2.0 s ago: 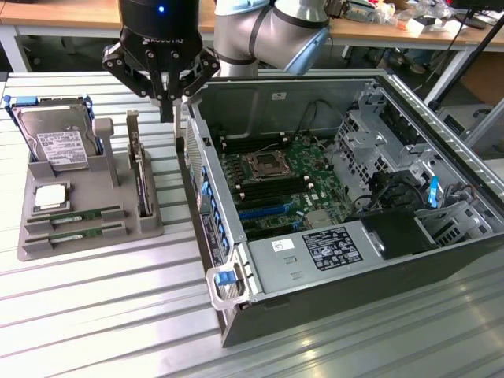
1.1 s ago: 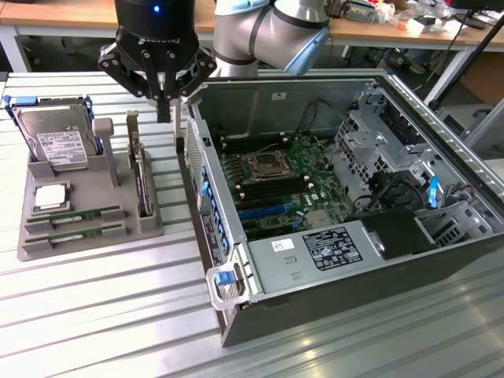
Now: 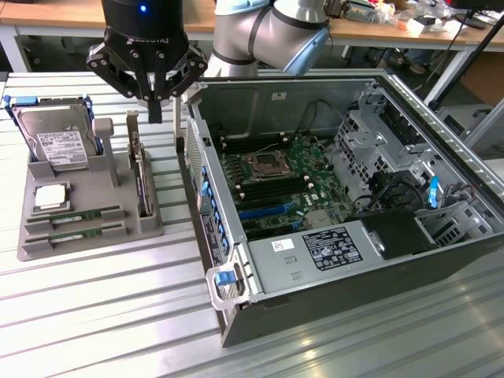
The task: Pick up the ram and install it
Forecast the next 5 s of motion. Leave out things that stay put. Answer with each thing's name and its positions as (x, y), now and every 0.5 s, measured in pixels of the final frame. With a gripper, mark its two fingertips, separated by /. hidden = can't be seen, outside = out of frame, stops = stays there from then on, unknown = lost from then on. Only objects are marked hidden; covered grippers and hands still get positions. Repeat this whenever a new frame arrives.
gripper: (156, 119)/(155, 119) (150, 119)/(150, 119) (145, 119)/(144, 119) (140, 120)/(139, 120) (135, 120)/(135, 120) (131, 120)/(130, 120) (127, 120)/(127, 120) (125, 121)/(124, 121) (122, 121)/(121, 121) (115, 121)/(114, 121) (110, 121)/(110, 121)

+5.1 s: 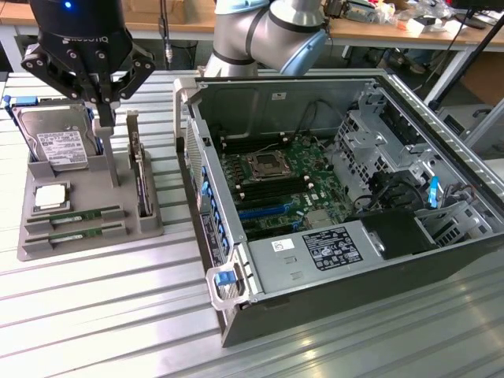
gripper: (110, 122)/(109, 122) (89, 123)/(88, 123) stops

